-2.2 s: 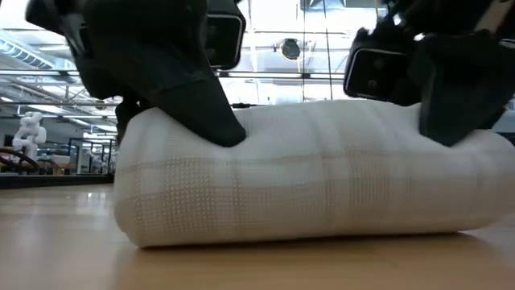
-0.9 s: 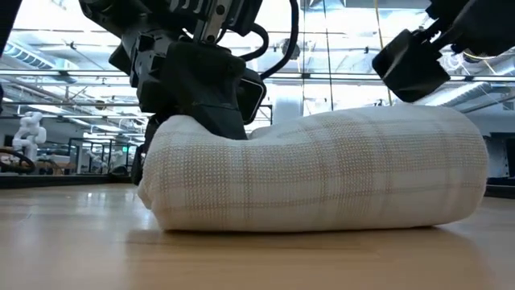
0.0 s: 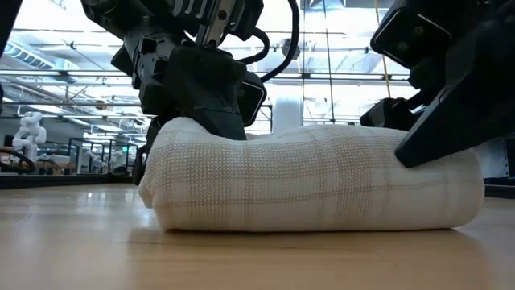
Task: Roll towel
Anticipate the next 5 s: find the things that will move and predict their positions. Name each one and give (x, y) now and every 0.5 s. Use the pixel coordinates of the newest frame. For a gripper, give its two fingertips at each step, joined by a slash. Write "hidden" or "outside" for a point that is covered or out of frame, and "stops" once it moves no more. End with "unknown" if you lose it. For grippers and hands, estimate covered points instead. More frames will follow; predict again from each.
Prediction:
cream plaid towel: (312, 179) (314, 172) (314, 172) (314, 172) (313, 174) (312, 175) (317, 173) (323, 169) (325, 165) (330, 163) (318, 162)
robot's left gripper: (216, 196)/(229, 173) (190, 151)/(207, 117) (229, 34)/outside (223, 63)/outside (228, 133)/(204, 103) (236, 152)/(222, 160) (234, 186)/(239, 174) (231, 172)/(233, 138) (216, 164)/(227, 118) (223, 179)/(236, 137) (225, 175)/(241, 133)
robot's right gripper: (402, 161)/(359, 176) (407, 175)/(365, 187) (407, 177)/(366, 189) (407, 177)/(366, 189) (407, 177)/(366, 189) (407, 179)/(366, 190) (400, 179)/(371, 188) (404, 147)/(387, 171) (416, 122)/(405, 159) (452, 71)/(435, 152) (447, 27)/(406, 94)

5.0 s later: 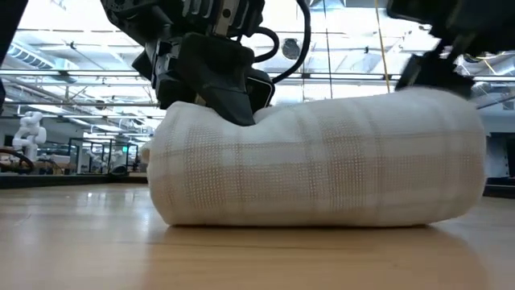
cream plaid towel: (318, 162) (319, 164) (319, 170) (313, 167) (309, 166) (309, 167) (308, 170) (308, 164) (315, 164) (304, 165) (295, 164)
robot's left gripper: (225, 175)/(241, 133) (230, 176)/(246, 135) (234, 177)/(249, 138) (215, 162)/(229, 120) (233, 76)/(227, 28) (240, 109)/(218, 61) (230, 171)/(205, 165) (214, 187)/(190, 175) (220, 177)/(206, 162) (208, 129)/(181, 87) (202, 170)/(181, 159)
robot's right gripper: (447, 27)/(406, 94) (411, 11)/(368, 69) (403, 125)/(364, 150) (401, 153)/(366, 175) (402, 164)/(367, 181) (403, 166)/(367, 182) (405, 170)/(368, 184) (404, 106)/(375, 138) (399, 123)/(371, 150) (398, 114)/(369, 142) (398, 135)/(375, 151)

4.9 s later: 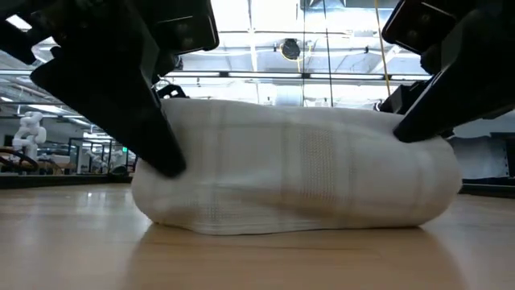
cream plaid towel: (295, 167) (286, 156) (289, 140) (292, 140) (296, 146) (298, 150) (299, 151) (303, 138) (314, 104) (326, 86) (321, 105)
robot's left gripper: (201, 177)/(178, 170) (206, 132)/(188, 103) (240, 106)/(234, 112) (231, 113)/(227, 124) (219, 125)/(208, 141) (230, 127)/(226, 137) (234, 124)/(231, 133) (236, 122)/(233, 130) (249, 87)/(253, 92) (274, 72)/(281, 70) (246, 117)/(248, 120)
robot's right gripper: (398, 132)/(373, 150) (383, 135)/(371, 145) (355, 129)/(352, 131) (352, 122)/(350, 123) (364, 117)/(359, 119) (379, 58)/(365, 89) (348, 83)/(341, 110) (361, 110)/(353, 131) (409, 63)/(410, 104) (368, 127)/(381, 147) (408, 148)/(411, 157)

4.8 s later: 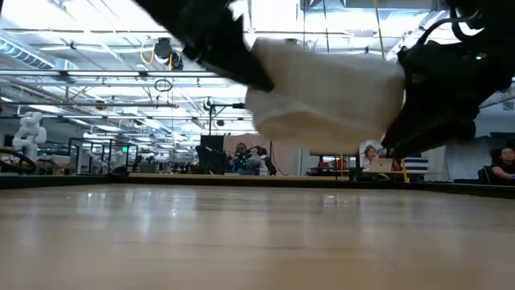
cream plaid towel: (325, 97) (314, 118) (320, 39) (335, 2) (319, 48) (321, 52) (324, 54) (330, 47) (335, 43) (333, 55) (326, 73)
robot's left gripper: (267, 88)/(271, 87) (252, 98)/(255, 98) (257, 38)/(261, 28) outside (256, 35)/(259, 19) (258, 37)/(258, 28) (266, 30)/(266, 24) (267, 27)/(266, 20) (272, 21)/(271, 13) (266, 31)/(267, 22) (194, 62)/(202, 43)
robot's right gripper: (383, 144)/(393, 155) (392, 67)/(388, 100) (374, 30)/(367, 68) outside/(358, 38) (405, 6)/(389, 58) outside (352, 8)/(327, 36) outside/(307, 5) (315, 33)/(299, 61) (307, 57)/(304, 65) (309, 80)/(308, 84)

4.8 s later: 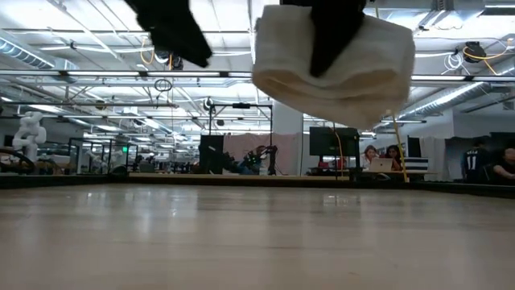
cream plaid towel: (333, 66) (315, 83) (296, 101) (301, 141) (304, 166) (307, 168) (317, 168) (317, 169) (319, 170) (332, 168) (338, 165)
robot's left gripper: (212, 66)/(215, 56) (194, 55)/(212, 28) (184, 90)/(204, 55) (182, 120)/(202, 89) (189, 127)/(209, 102) (215, 118)/(232, 91) (254, 144)/(267, 119) (255, 138)/(263, 118) (258, 142)/(264, 131) (257, 168)/(264, 160) (256, 168)/(263, 160)
robot's right gripper: (315, 72)/(312, 79) (300, 87)/(301, 87) (282, 105)/(284, 100) (291, 169)/(290, 158) (290, 189)/(288, 177) (292, 197)/(288, 183) (299, 198)/(295, 189) (291, 191)/(288, 183) (290, 187)/(287, 181) (309, 140)/(303, 154) (355, 33)/(358, 75)

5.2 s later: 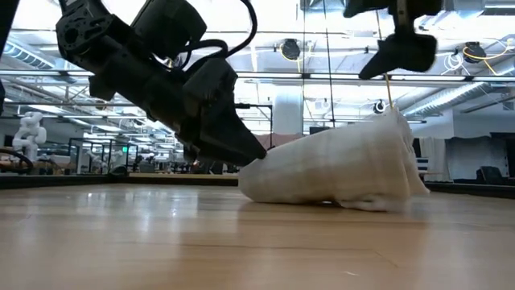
cream plaid towel: (338, 165) (336, 168) (336, 168) (333, 168) (323, 169) (314, 170) (306, 170) (304, 170) (298, 171) stops
robot's left gripper: (257, 165)/(264, 155) (251, 123)/(258, 109) (255, 87)/(258, 71) (311, 105)/(314, 89) (289, 154)/(292, 142) (270, 171)/(276, 161) (264, 164)/(275, 151) (296, 102)/(303, 83) (292, 157)/(301, 144) (285, 85)/(289, 65) (266, 113)/(269, 97)
robot's right gripper: (348, 17)/(361, 74) (366, 41)/(388, 94) (464, 75)/(465, 91) (413, 205)/(413, 205) (404, 211)/(404, 211) (485, 156)/(485, 156) (371, 162)/(371, 162) (368, 176)/(368, 176) (376, 194)/(376, 194) (361, 84)/(361, 84) (309, 108)/(309, 108)

